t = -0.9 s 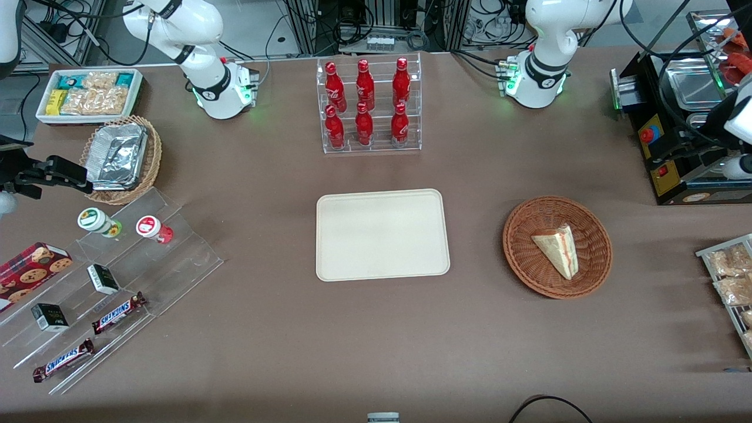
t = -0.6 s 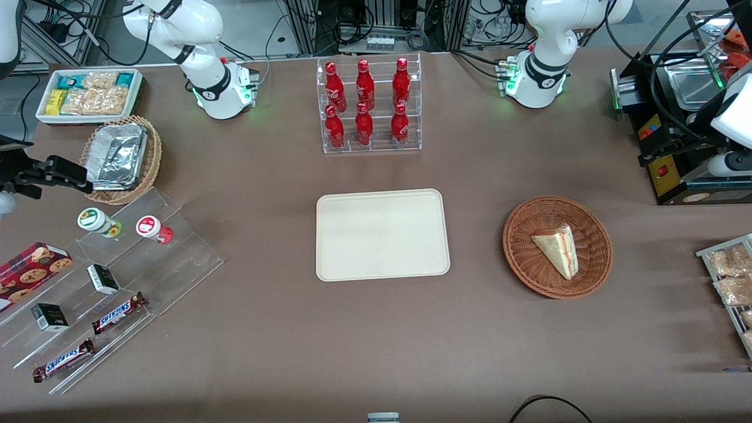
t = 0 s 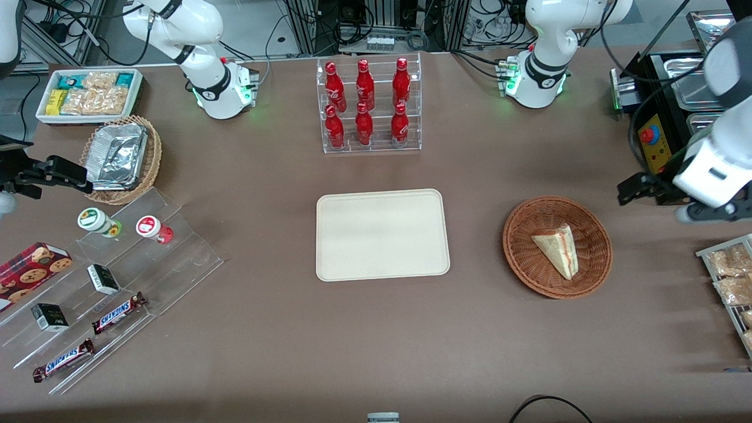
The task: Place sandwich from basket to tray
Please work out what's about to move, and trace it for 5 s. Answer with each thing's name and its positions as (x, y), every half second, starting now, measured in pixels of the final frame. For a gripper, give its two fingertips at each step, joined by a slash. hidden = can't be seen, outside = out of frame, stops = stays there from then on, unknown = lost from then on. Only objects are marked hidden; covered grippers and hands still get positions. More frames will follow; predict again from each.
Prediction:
triangular sandwich: (558, 249) (558, 249) (558, 249) (558, 249) (558, 249) (558, 249) (560, 247) (566, 242) (552, 244) (490, 246) (433, 246)
gripper: (621, 202)/(666, 199) (587, 236)/(620, 224) (562, 245)/(590, 231) (553, 247)/(581, 233) (549, 247)/(576, 233) (545, 246)/(572, 233) (552, 242)/(564, 236) (566, 232)/(572, 229) (551, 228)/(558, 226) (487, 226)/(494, 224) (427, 229)/(433, 227)

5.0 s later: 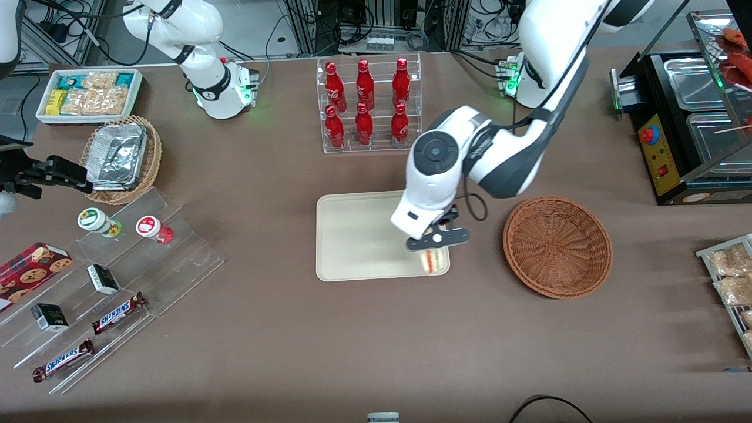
triangular sandwich: (429, 246) (413, 241) (397, 237) (383, 231) stops
gripper: (423, 229)/(429, 228) (398, 229)/(404, 229) (389, 220)/(394, 220) (382, 217)/(387, 217) (371, 219)/(393, 219) (394, 220)/(431, 215) (442, 218)/(482, 206) (509, 207)/(553, 196) (564, 187)/(612, 180) (598, 183)/(648, 178) (631, 172)/(682, 168)

